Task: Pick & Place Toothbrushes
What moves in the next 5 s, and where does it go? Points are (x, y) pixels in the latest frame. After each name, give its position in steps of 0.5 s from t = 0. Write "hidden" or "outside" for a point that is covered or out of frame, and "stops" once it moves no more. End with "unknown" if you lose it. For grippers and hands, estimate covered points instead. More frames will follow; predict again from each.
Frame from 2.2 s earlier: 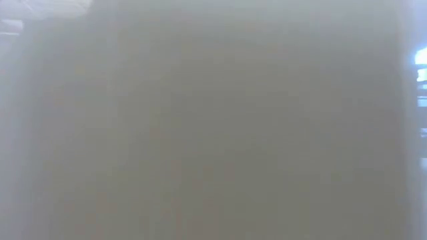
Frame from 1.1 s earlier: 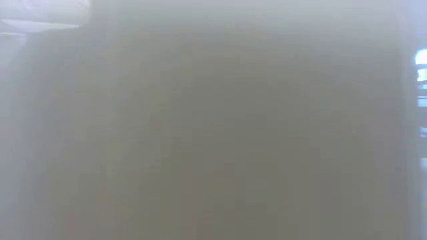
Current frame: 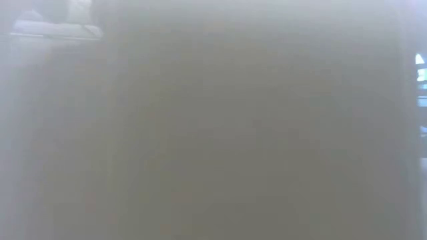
white translucent plastic container: (204, 120) (205, 120) (206, 120) (208, 120) (211, 120) stops

